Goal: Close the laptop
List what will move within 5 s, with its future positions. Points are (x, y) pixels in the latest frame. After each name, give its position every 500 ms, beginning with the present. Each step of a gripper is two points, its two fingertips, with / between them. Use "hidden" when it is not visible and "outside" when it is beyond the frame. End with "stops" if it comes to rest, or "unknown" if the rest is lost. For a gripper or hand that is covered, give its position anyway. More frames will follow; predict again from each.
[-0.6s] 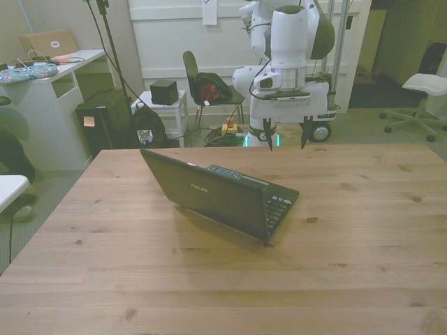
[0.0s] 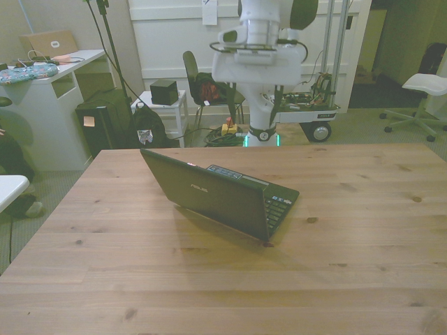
black ASUS laptop: (221, 195) (221, 195) (221, 195) (221, 195) (221, 195) (221, 195) (222, 195) (222, 193) (223, 191) (227, 192) (232, 194)
robot gripper: (233, 122)/(270, 126) (175, 126)/(206, 131) (116, 131)/(142, 136) (131, 170)/(159, 177) (154, 196)/(190, 203) (168, 195)/(193, 200) (176, 190)/(191, 192) (190, 186)/(199, 187) (203, 182)/(208, 183) (213, 179)/(216, 180) (222, 178)/(225, 179)

